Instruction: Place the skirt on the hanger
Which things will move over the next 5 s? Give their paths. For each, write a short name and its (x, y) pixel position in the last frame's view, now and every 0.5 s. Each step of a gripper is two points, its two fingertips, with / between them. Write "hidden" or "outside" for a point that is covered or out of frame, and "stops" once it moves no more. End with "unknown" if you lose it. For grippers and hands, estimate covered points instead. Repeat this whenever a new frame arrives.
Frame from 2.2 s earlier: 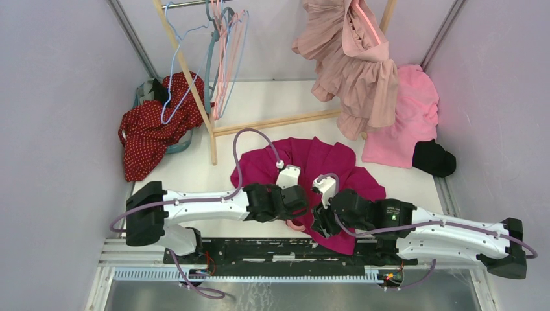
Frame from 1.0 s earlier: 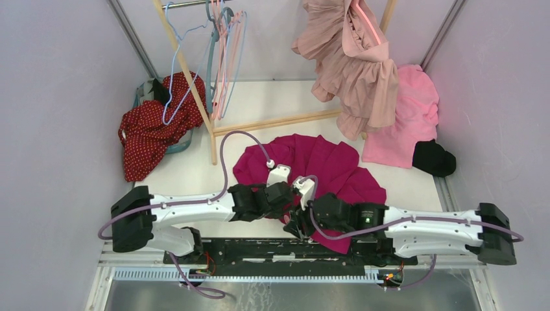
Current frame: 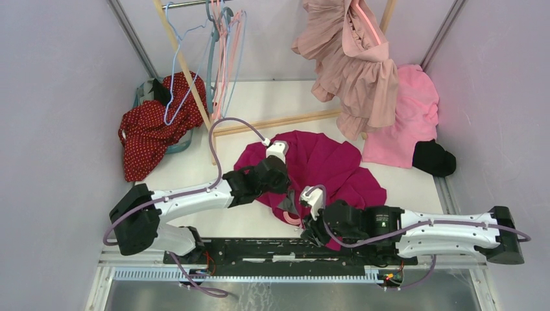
robot's left gripper: (290, 182)/(290, 182) (294, 179)/(294, 179) (290, 180)/(290, 180) (289, 179)/(289, 179) (288, 178)/(288, 178) (289, 178)/(289, 178) (289, 178)/(289, 178) (289, 178)/(289, 178) (289, 177)/(289, 177) (287, 176)/(287, 176) (279, 167)/(282, 168)
robot's right gripper: (301, 235)/(305, 229) (286, 239)/(290, 230) (283, 227)/(288, 219) (288, 226)/(292, 219) (289, 225)/(294, 217) (288, 223)/(293, 214) (288, 224)/(293, 216) (287, 221)/(291, 215) (289, 219)/(290, 216) (288, 218)/(290, 216) (288, 212)/(290, 209)

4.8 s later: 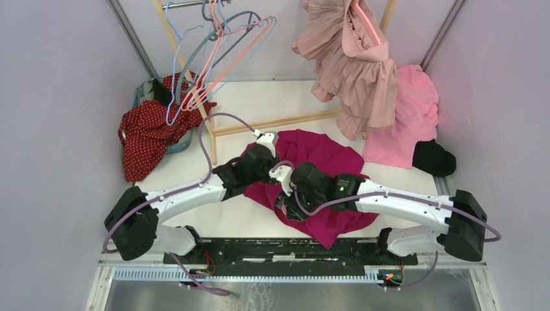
magenta skirt: (314, 183) (309, 189) (306, 195) (304, 195) (303, 194) (303, 194) (303, 194) (303, 194) (303, 194) (300, 189) (299, 181)
pink plastic hanger: (296, 197) (298, 199) (300, 205) (299, 219) (299, 219) (299, 219) (299, 219) (299, 219) (299, 219) (297, 209) (296, 192)
robot's left gripper: (283, 173)/(284, 173) (274, 159)/(282, 160) (267, 155)/(275, 156) (271, 179)/(278, 181) (275, 237)/(284, 239) (286, 248)/(294, 246) (285, 251)/(294, 247) (285, 241)/(291, 236) (288, 241)/(292, 238) (296, 231)/(297, 231) (291, 199)/(291, 199)
robot's right gripper: (287, 217)/(289, 214) (291, 208)/(293, 205) (293, 182)/(293, 182) (301, 194)/(303, 191) (309, 203)/(313, 199) (309, 202)/(313, 198) (309, 202)/(314, 198) (310, 202)/(314, 199) (310, 203)/(314, 199) (315, 204)/(319, 200) (318, 197)/(322, 193)

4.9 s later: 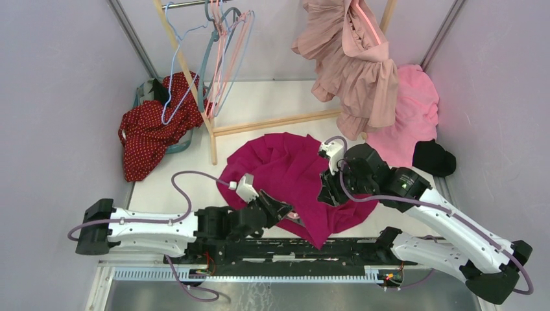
magenta skirt: (298, 184) (304, 171) (314, 180) (312, 173) (309, 165) (306, 157) (308, 146) (307, 142) (302, 138) (293, 144) (306, 155)
pink plastic hanger: (296, 198) (297, 169) (307, 167) (305, 155) (303, 144) (301, 133) (302, 121) (301, 115) (298, 112) (292, 116) (296, 124)
robot's left gripper: (291, 206)/(292, 206) (299, 174)/(301, 173) (303, 164)/(304, 164) (302, 153)/(303, 152) (302, 133)/(303, 133) (292, 113)/(293, 112) (296, 96)/(297, 96) (297, 94)/(298, 93) (292, 90)/(293, 89) (281, 80)/(291, 76) (275, 71)/(286, 68)
robot's right gripper: (317, 198)/(321, 194) (320, 192)/(324, 187) (317, 192)/(321, 186) (305, 194)/(320, 176) (306, 187)/(323, 171) (322, 197)/(338, 181) (307, 178)/(326, 162) (301, 160)/(324, 146) (314, 142)/(315, 141) (306, 140)/(307, 139) (314, 140)/(316, 139)

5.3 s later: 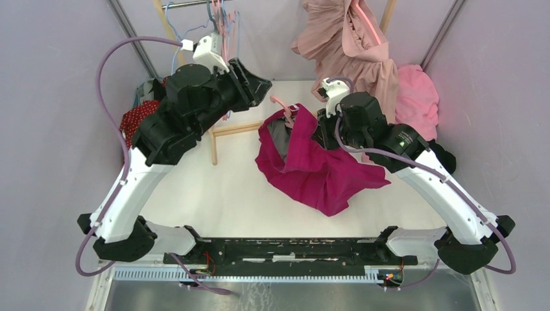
magenta skirt: (316, 162) (319, 157) (323, 151) (323, 157) (319, 174) (319, 180) stops
pink plastic hanger: (300, 130) (302, 124) (305, 116) (308, 133) (310, 165) (311, 176) (312, 178) (311, 179) (311, 178) stops
robot's left gripper: (259, 85)/(270, 82) (254, 110)/(265, 108) (246, 115)/(257, 112) (259, 129)/(269, 127) (276, 163)/(283, 161) (287, 176)/(294, 174) (280, 185)/(287, 184) (290, 175)/(297, 173) (291, 172)/(298, 170) (292, 169)/(299, 167) (295, 167)/(302, 165)
robot's right gripper: (314, 134)/(316, 134) (317, 132)/(319, 131) (321, 125)/(323, 124) (321, 119)/(323, 118) (320, 155)/(322, 154) (326, 186)/(327, 186) (318, 192)/(334, 185) (308, 188)/(315, 181) (296, 195)/(302, 189) (307, 188)/(315, 182) (309, 183)/(318, 177)

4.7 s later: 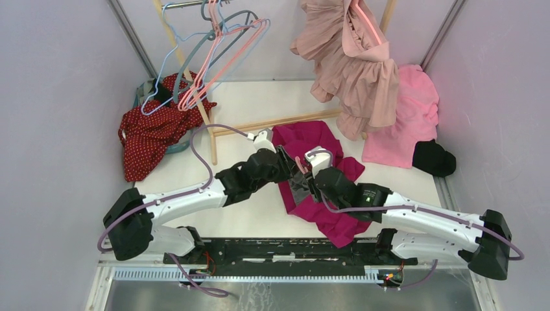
magenta skirt: (321, 181) (321, 180) (322, 175) (321, 174) (319, 174) (316, 174) (308, 163) (301, 141) (299, 110) (296, 80) (295, 73)
pink plastic hanger: (311, 176) (312, 174) (313, 166) (313, 163) (313, 162) (313, 157) (307, 138) (301, 109) (300, 74) (299, 42) (297, 32)
robot's left gripper: (293, 168)/(300, 166) (296, 166)/(303, 164) (296, 163)/(303, 161) (296, 162)/(303, 160) (292, 161)/(299, 159) (288, 160)/(295, 158) (273, 159)/(281, 157) (262, 161)/(269, 159) (257, 160)/(265, 158) (256, 156)/(265, 154) (252, 158)/(261, 156)
robot's right gripper: (310, 185)/(318, 180) (307, 178)/(316, 173) (307, 166)/(313, 164) (309, 162)/(313, 160) (315, 156)/(316, 156) (316, 154)/(317, 154) (311, 129)/(311, 129) (306, 105)/(306, 105) (308, 67)/(308, 67) (308, 25)/(308, 25) (304, 20)/(304, 20)

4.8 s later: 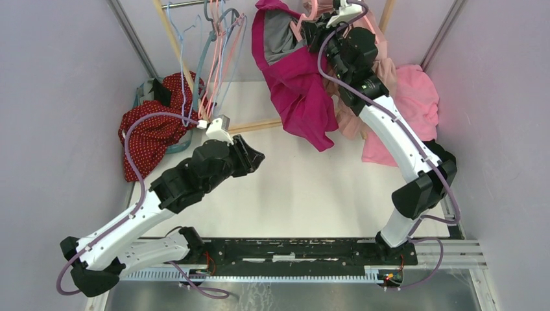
magenta skirt: (295, 72) (294, 74) (297, 73) (299, 61) (297, 57) (299, 58) (302, 58) (305, 57) (303, 58) (302, 60) (303, 63)
pink plastic hanger: (297, 32) (296, 32) (298, 31) (298, 15) (292, 11) (292, 12) (296, 13) (299, 13) stops
robot's left gripper: (254, 157)/(263, 155) (252, 161)/(260, 159) (252, 161)/(261, 159) (252, 161)/(261, 159) (253, 162)/(261, 160) (252, 161)/(260, 160) (252, 162)/(260, 160) (251, 162)/(259, 160) (251, 164)/(261, 162) (250, 168)/(264, 166) (252, 167)/(265, 165)
robot's right gripper: (306, 20)/(306, 20) (303, 19)/(304, 19) (308, 17)/(309, 16) outside outside outside outside outside (332, 76)/(347, 72) (334, 100)/(347, 96) (337, 115)/(337, 115)

